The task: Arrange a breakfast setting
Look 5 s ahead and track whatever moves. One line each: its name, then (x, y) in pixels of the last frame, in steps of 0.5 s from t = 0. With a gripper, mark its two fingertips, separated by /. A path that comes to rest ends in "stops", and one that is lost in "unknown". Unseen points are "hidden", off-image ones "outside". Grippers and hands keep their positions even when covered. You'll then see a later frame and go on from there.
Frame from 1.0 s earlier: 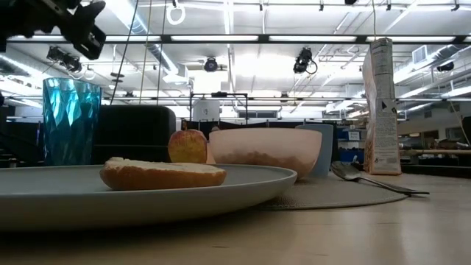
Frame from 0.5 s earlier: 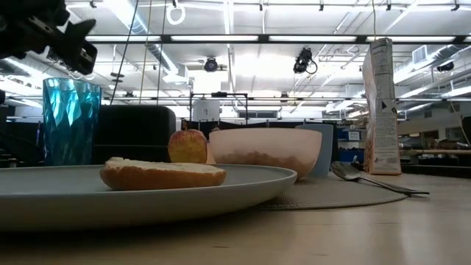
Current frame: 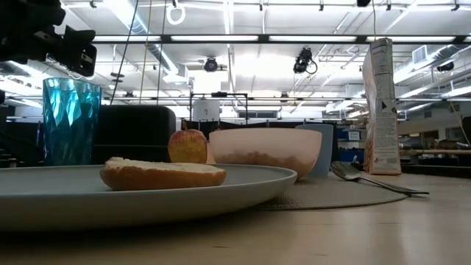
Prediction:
robot's left gripper: (93, 34)/(63, 14) (95, 36)/(66, 16) (106, 43)/(83, 27) (105, 14)/outside (108, 26)/(86, 9) (110, 39)/(89, 23) (110, 45)/(89, 29) stops
robot's right gripper: outside outside outside (376, 4)/(375, 5) (374, 12)/(373, 13) (376, 11)/(374, 12) outside (370, 49)/(369, 49) (365, 73)/(364, 74) stops

